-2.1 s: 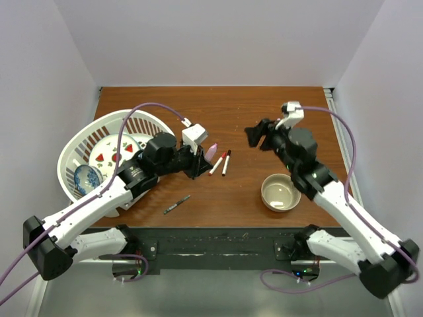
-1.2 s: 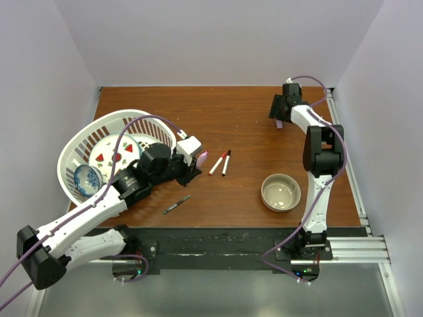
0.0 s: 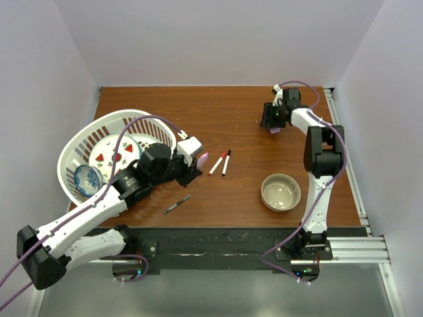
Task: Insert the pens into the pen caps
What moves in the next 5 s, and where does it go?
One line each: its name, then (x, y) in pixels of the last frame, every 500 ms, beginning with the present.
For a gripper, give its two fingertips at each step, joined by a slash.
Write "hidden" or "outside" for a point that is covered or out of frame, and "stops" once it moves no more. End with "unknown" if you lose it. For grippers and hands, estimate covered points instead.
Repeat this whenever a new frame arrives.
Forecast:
pink highlighter: (202, 160) (202, 160) (202, 160) (202, 160) (201, 160) (200, 161) (199, 161) (200, 162) (208, 161) (218, 160) (220, 159)
pink highlighter cap: (274, 130) (275, 131) (275, 131) (275, 131) (275, 133) (268, 142) (255, 155) (255, 156) (250, 151) (241, 141) (228, 143)
robot's left gripper: (199, 168)/(201, 171) (199, 168)/(201, 171) (199, 168)/(201, 171) (199, 169)/(201, 171) (199, 169)/(202, 171) (198, 168)/(200, 170) (198, 168)/(200, 171) (199, 169)/(201, 171) (210, 171)/(212, 173) (223, 169)/(224, 171) (224, 170)/(226, 171)
robot's right gripper: (261, 125)/(270, 126) (269, 122)/(278, 124) (275, 123)/(282, 129) (275, 127)/(281, 133) (275, 129)/(280, 133) (263, 143)/(267, 144) (252, 154)/(260, 154) (252, 153)/(257, 153) (253, 146)/(257, 147) (241, 136)/(245, 138) (225, 137)/(229, 138)

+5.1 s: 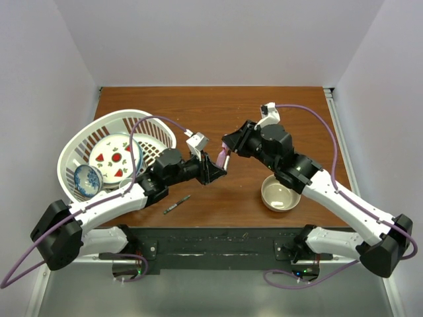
pink highlighter: (221, 158) (219, 158) (216, 158) (215, 159) (215, 159) (215, 160) (215, 160) (215, 162) (216, 162) (215, 162) (215, 171)
pink highlighter cap: (225, 144) (223, 147) (220, 150) (221, 145) (220, 143) (219, 142) (218, 146) (219, 151) (219, 151) (218, 152) (218, 160)
robot's left gripper: (224, 169)/(226, 171) (222, 168)/(224, 169) (220, 167)/(222, 168) (219, 169)/(221, 170) (219, 169)/(221, 170) (219, 169)/(221, 171) (219, 169)/(221, 171) (219, 170)/(221, 172) (219, 171)/(221, 173) (220, 172)/(221, 174) (221, 187)/(221, 190)
robot's right gripper: (224, 138)/(229, 139) (221, 144)/(226, 144) (220, 150)/(225, 150) (221, 138)/(226, 139) (220, 139)/(225, 139) (217, 136)/(222, 137) (217, 140)/(222, 140) (217, 148)/(222, 148) (215, 154)/(222, 155) (216, 158)/(233, 153) (213, 166)/(223, 157)

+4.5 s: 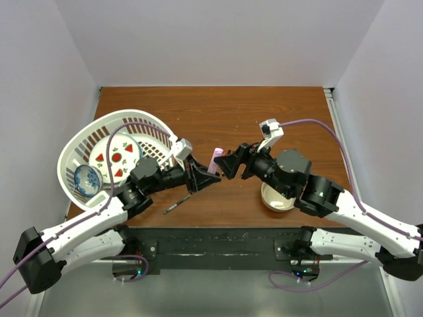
pink highlighter: (214, 163) (215, 172) (215, 178) (214, 178) (214, 173) (213, 162) (209, 153) (207, 158) (228, 153) (240, 164) (237, 170)
pink highlighter cap: (217, 153) (218, 161) (218, 166) (216, 167) (217, 163) (216, 152) (211, 143) (208, 146) (232, 139) hidden hidden
robot's left gripper: (219, 175)/(221, 177) (221, 187)/(221, 190) (222, 189)/(222, 192) (222, 190)/(222, 193) (218, 186)/(217, 189) (221, 176)/(220, 178) (218, 167)/(218, 169) (216, 173)/(215, 175) (213, 167)/(215, 183) (189, 161)/(204, 174) (182, 167)/(197, 180)
robot's right gripper: (215, 158)/(232, 152) (213, 166)/(222, 158) (214, 166)/(215, 165) (212, 170)/(214, 168) (210, 168)/(212, 166) (213, 154)/(217, 152) (203, 165)/(212, 159) (201, 157)/(205, 155) (222, 149)/(225, 148) (241, 158)/(243, 159) (236, 164)/(239, 165)

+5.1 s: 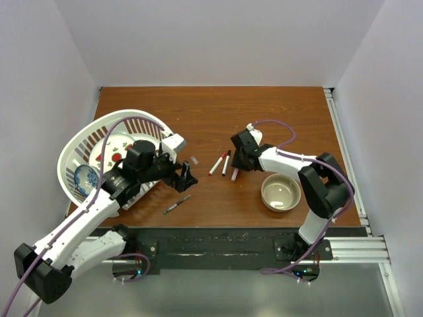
dark green pen: (176, 205) (176, 205) (176, 205) (176, 205) (177, 206) (186, 202) (210, 185) (225, 169) (231, 163) (246, 158) (267, 156)
robot's left gripper: (182, 167)/(197, 180) (186, 178)/(200, 192) (185, 188)/(191, 195) (180, 195)/(186, 202) (183, 199)/(185, 202) (188, 199)/(189, 200) (216, 172)/(217, 173) (226, 160)/(227, 161) (229, 159)/(229, 159) (207, 150)/(215, 150) (206, 148)/(214, 151)
robot's right gripper: (235, 164)/(240, 165) (236, 157)/(243, 159) (265, 141)/(273, 144) (275, 142)/(284, 145) (276, 142)/(286, 145) (265, 148)/(275, 149) (237, 174)/(243, 169) (226, 179)/(229, 174) (223, 180)/(223, 180) (237, 173)/(237, 173) (255, 168)/(255, 168)

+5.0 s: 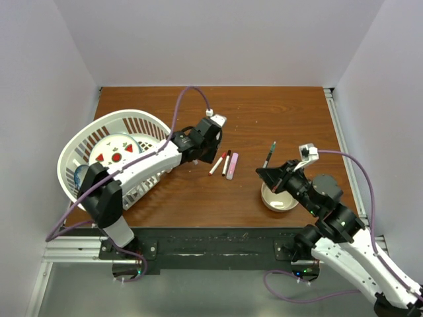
dark green pen: (269, 156) (282, 156) (287, 155) (288, 155) (289, 156) (291, 155) (292, 154) (292, 154) (285, 156) (262, 160) (237, 162)
clear pen cap: (194, 160) hidden hidden (196, 158) (195, 158) (193, 159) (193, 160) (194, 161) (195, 163) (199, 168) (211, 148)
robot's left gripper: (204, 153)/(212, 156) (196, 167)/(197, 168) (190, 167)/(190, 167) (201, 160)/(201, 160) (200, 155)/(204, 160) (195, 152)/(199, 157) (195, 156)/(199, 161) (196, 159)/(198, 161) (197, 161)/(199, 162) (200, 165)/(202, 166) (215, 143)/(216, 143)
robot's right gripper: (258, 168)/(258, 168) (272, 166)/(272, 166) (274, 166)/(274, 166) (275, 165)/(275, 165) (276, 166)/(277, 166) (280, 165)/(280, 165) (279, 165)/(280, 165) (279, 164)/(279, 164) (277, 165)/(278, 165) (255, 174)/(255, 174) (229, 179)/(229, 179)

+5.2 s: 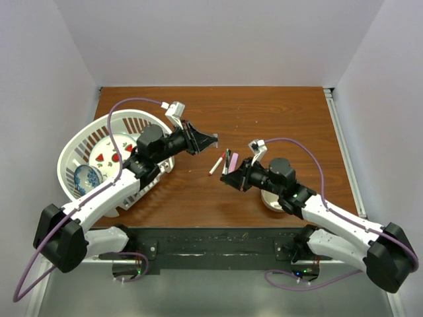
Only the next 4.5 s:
dark green pen: (227, 163) (216, 165) (216, 163) (217, 162) (217, 161) (217, 161) (217, 160) (217, 159) (217, 156) (219, 152)
robot's left gripper: (215, 138)/(216, 138) (215, 132)/(216, 133) (216, 133)/(217, 134) (217, 138)/(218, 138) (217, 138)/(218, 138) (217, 138)/(218, 138) (216, 138)/(218, 139) (216, 142)/(218, 142) (216, 144)/(217, 145) (216, 148)/(221, 152)
robot's right gripper: (222, 178)/(222, 178) (212, 180)/(212, 180) (212, 178)/(212, 178) (212, 177)/(212, 177) (212, 177)/(212, 177) (212, 178)/(212, 178) (212, 178)/(212, 178) (212, 174)/(212, 174) (214, 176)/(215, 175) (215, 168)/(215, 168)

